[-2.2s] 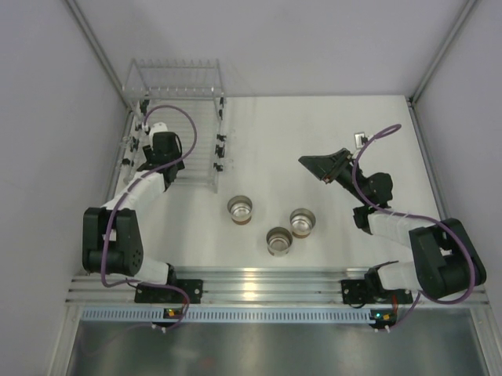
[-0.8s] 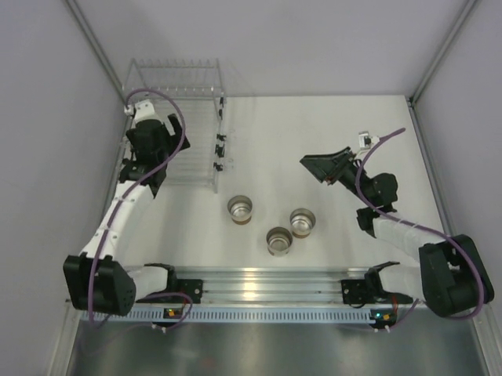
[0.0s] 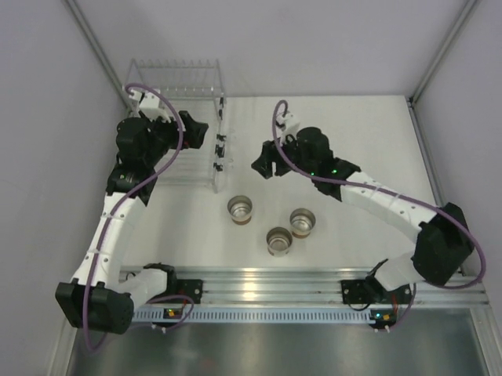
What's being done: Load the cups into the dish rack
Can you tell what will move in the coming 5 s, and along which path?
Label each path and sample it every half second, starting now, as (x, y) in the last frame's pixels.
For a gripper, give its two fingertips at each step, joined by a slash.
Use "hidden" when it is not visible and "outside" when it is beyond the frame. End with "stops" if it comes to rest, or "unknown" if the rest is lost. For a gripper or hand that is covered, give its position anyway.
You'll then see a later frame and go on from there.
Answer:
cream steel cup with brown band: (240, 209) (240, 209) (240, 208) (238, 205) (262, 189) (263, 164) (266, 156) (268, 155) (270, 156) (273, 156) (275, 157)
robot's left gripper: (180, 122)/(206, 124) (180, 119)/(205, 121) (179, 118)/(204, 120) (177, 118)/(203, 120) (179, 120)/(203, 121) (214, 125)/(223, 125) (251, 132)/(252, 132) (264, 138)/(266, 138) (270, 145)/(271, 145) stops
robot's right gripper: (252, 166)/(266, 158) (245, 199)/(259, 191) (244, 200)/(253, 195) (245, 196)/(246, 196) (268, 184)/(268, 184) (277, 154)/(277, 154) (278, 154)/(278, 154) (282, 151)/(282, 151) (283, 149)/(283, 149) stops

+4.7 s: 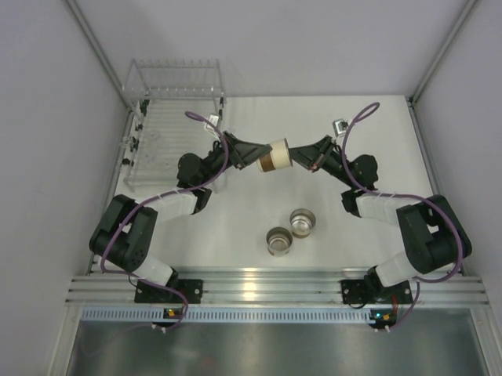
cream steel cup with brown band: (275, 156) (276, 158) (278, 160) (280, 159) (278, 156) (244, 130) (203, 94) (182, 121) (177, 130) (177, 141) (178, 144)
robot's left gripper: (271, 148)/(271, 146) (273, 149)/(272, 147) (274, 154)/(273, 152) (279, 158)/(278, 156) (280, 157)/(278, 155) (238, 131)/(235, 127) (192, 89)/(206, 88) (169, 130)/(189, 128) (166, 130)/(185, 129) (165, 139)/(184, 138) (167, 144)/(186, 143)
robot's right gripper: (285, 150)/(285, 150) (287, 151)/(287, 151) (287, 151)/(287, 151) (289, 149)/(289, 149) (290, 149)/(290, 149) (295, 152)/(296, 152) (299, 156)/(300, 156) (299, 157)/(300, 157) (296, 160)/(297, 161) (300, 157)/(302, 156) (302, 156)/(304, 155)

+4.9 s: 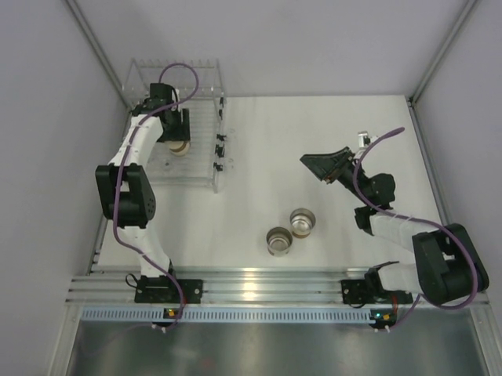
cream steel cup with brown patches: (302, 222) (302, 222) (302, 222) (302, 222) (302, 222) (302, 222) (302, 222) (302, 222) (306, 217) (306, 198) (292, 168)
robot's left gripper: (167, 142)/(186, 141) (164, 147)/(182, 146) (162, 148)/(185, 146) (163, 144)/(187, 142) (144, 121)/(173, 116) (186, 119)/(214, 124) (192, 122)/(218, 127) (192, 123)/(218, 127) (192, 122)/(218, 127) (192, 123)/(218, 127) (203, 126)/(227, 130)
robot's right gripper: (302, 157)/(304, 155) (304, 157)/(306, 155) (303, 158)/(306, 156) (303, 158)/(306, 156) (307, 156)/(314, 153) (310, 186)/(322, 184) (308, 212)/(320, 210) (309, 218)/(320, 216) (313, 218)/(313, 218) (321, 198)/(321, 198) (307, 169)/(307, 169)

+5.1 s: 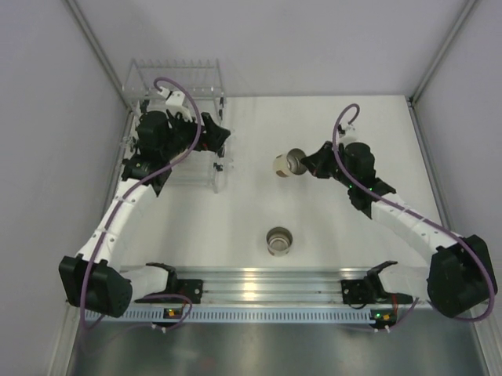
cream steel cup with brown patches: (290, 163) (282, 160) (291, 158) (293, 160) (294, 161) (294, 161) (290, 159) (262, 141) (227, 125) (198, 139) (202, 144)
robot's left gripper: (206, 127)/(229, 131) (239, 136)/(253, 143) (273, 136)/(272, 142) (287, 144)/(283, 152) (298, 153)/(293, 160) (301, 158)/(297, 164) (298, 155)/(294, 161) (263, 134)/(270, 146) (215, 124)/(238, 130) (185, 138)/(208, 137) (193, 143)/(214, 142)
robot's right gripper: (302, 160)/(302, 160) (294, 155)/(294, 155) (305, 151)/(305, 151) (307, 152)/(307, 152) (307, 153)/(307, 153) (307, 154)/(307, 154) (306, 156)/(309, 153) (308, 158)/(313, 153) (305, 158)/(310, 154) stops

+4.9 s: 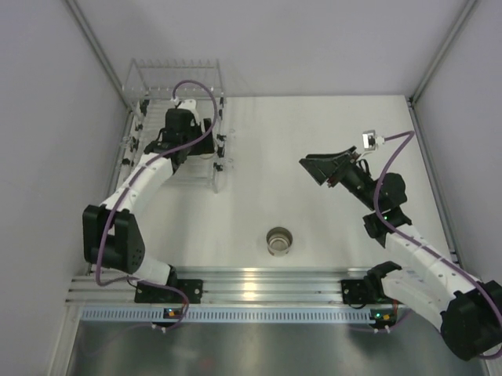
cream steel cup with brown patches: (202, 145) (203, 137) (202, 129) (203, 131) (201, 132) (200, 132) (199, 134) (198, 137) (197, 137) (197, 137) hidden
robot's left gripper: (192, 145)/(213, 144) (193, 129)/(214, 127) (191, 129)/(211, 128) (191, 132)/(211, 131) (188, 132)/(208, 131) (188, 133)/(208, 132) (187, 135)/(207, 134) (185, 139)/(208, 138) (186, 135)/(210, 134) (186, 109)/(213, 108) (214, 119)/(235, 127)
robot's right gripper: (301, 158)/(307, 155) (303, 157)/(310, 154) (305, 157)/(312, 153) (307, 156)/(313, 153) (307, 156)/(313, 152) (308, 156)/(315, 152) (310, 157)/(316, 152) (310, 157)/(316, 152) (309, 158)/(316, 153) (308, 159)/(315, 154) (307, 167)/(323, 162)

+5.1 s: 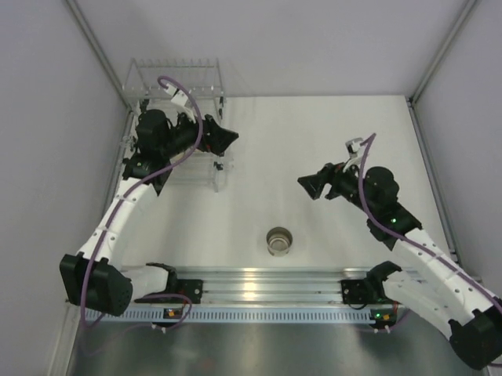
white steel cup with brown patches: (279, 241) (279, 241) (279, 241) (279, 241) (279, 238) (279, 217) (276, 172) (272, 158) (276, 159) (278, 161) (280, 163)
robot's left gripper: (217, 125)/(237, 134) (221, 125)/(239, 134) (221, 124)/(239, 133) (221, 124)/(239, 133) (220, 124)/(239, 133) (218, 125)/(237, 132) (229, 129)/(243, 136) (251, 141)/(258, 147) (271, 145)/(276, 153) (278, 150)/(279, 155) (288, 160)/(287, 165)
robot's right gripper: (298, 179)/(316, 173) (285, 216)/(305, 210) (280, 233)/(297, 227) (287, 232)/(291, 230) (288, 232)/(289, 232) (290, 212)/(291, 212) (288, 165)/(288, 165) (286, 152)/(286, 152) (289, 152)/(289, 152) stops

